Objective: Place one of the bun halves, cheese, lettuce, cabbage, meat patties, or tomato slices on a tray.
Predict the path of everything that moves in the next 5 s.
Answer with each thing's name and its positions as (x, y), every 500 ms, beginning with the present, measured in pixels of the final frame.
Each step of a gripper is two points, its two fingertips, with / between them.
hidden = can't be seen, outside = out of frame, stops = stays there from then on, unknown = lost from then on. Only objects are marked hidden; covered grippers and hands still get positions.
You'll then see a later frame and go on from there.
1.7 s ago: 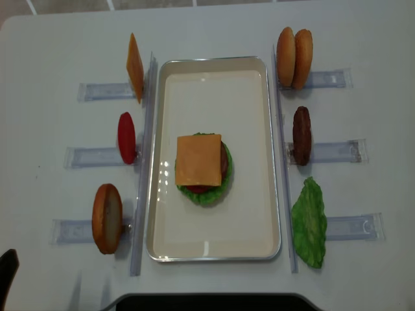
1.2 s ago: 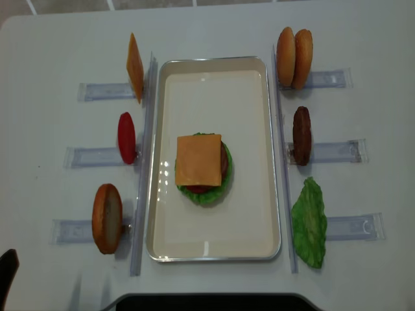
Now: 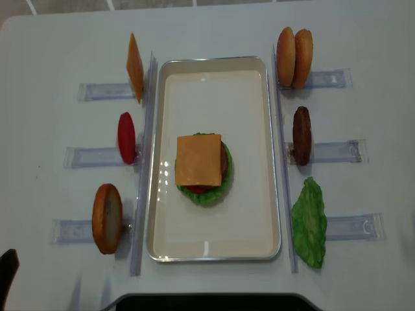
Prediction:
sesame top bun: (286, 57) (286, 57) (286, 57) (286, 57) (286, 57) (286, 57) (285, 57) (284, 56) (281, 53) (274, 59) (253, 101)
right gripper: outside outside outside (329, 21)/(367, 20) (270, 20)/(307, 19) (263, 52)/(297, 48) (268, 52)/(294, 49) (273, 53)/(292, 50) (275, 49)/(289, 46) (267, 53)/(284, 50) (246, 96)/(263, 93)

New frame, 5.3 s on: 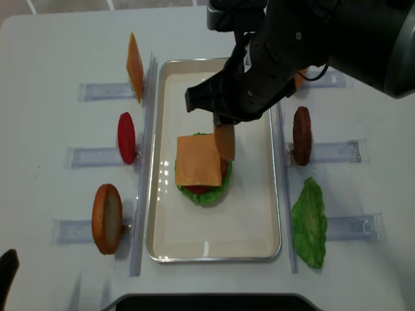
sesame top bun: (224, 128) (195, 122) (187, 136) (190, 157) (189, 161) (195, 155) (202, 156) (203, 157) stops
right gripper: (217, 126)/(234, 124) (194, 113)/(208, 117) (186, 125)/(199, 130) (189, 145)/(202, 150) (188, 150)/(201, 154) (195, 142)/(209, 147) (197, 138)/(218, 146) outside outside outside outside

